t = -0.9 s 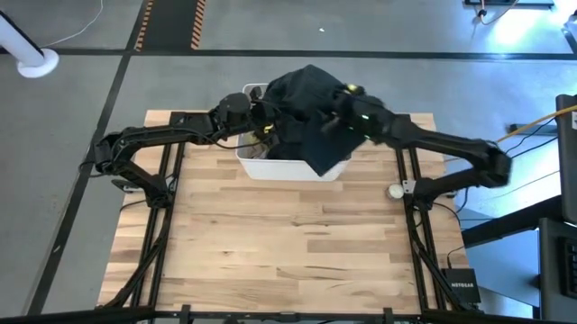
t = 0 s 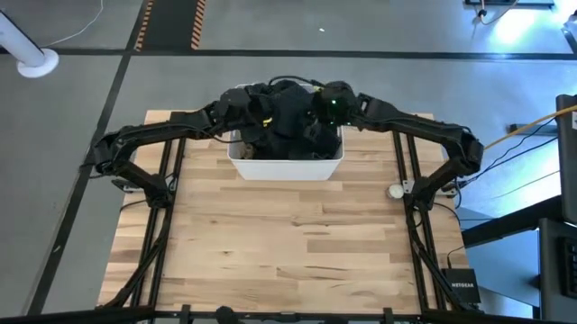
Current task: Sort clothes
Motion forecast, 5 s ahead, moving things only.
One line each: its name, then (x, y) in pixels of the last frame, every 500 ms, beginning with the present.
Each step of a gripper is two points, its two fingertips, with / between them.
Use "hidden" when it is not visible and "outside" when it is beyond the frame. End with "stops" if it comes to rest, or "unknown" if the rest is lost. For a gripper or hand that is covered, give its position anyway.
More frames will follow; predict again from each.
robot's left gripper: (274, 105)/(278, 113) (258, 115)/(260, 123) (234, 140)/(235, 146) (226, 152)/(227, 157) (226, 170)/(226, 170) stops
robot's right gripper: (296, 122)/(304, 105) (334, 121)/(345, 103) (348, 152)/(356, 136) (362, 157)/(366, 146) (360, 162)/(361, 162) stops

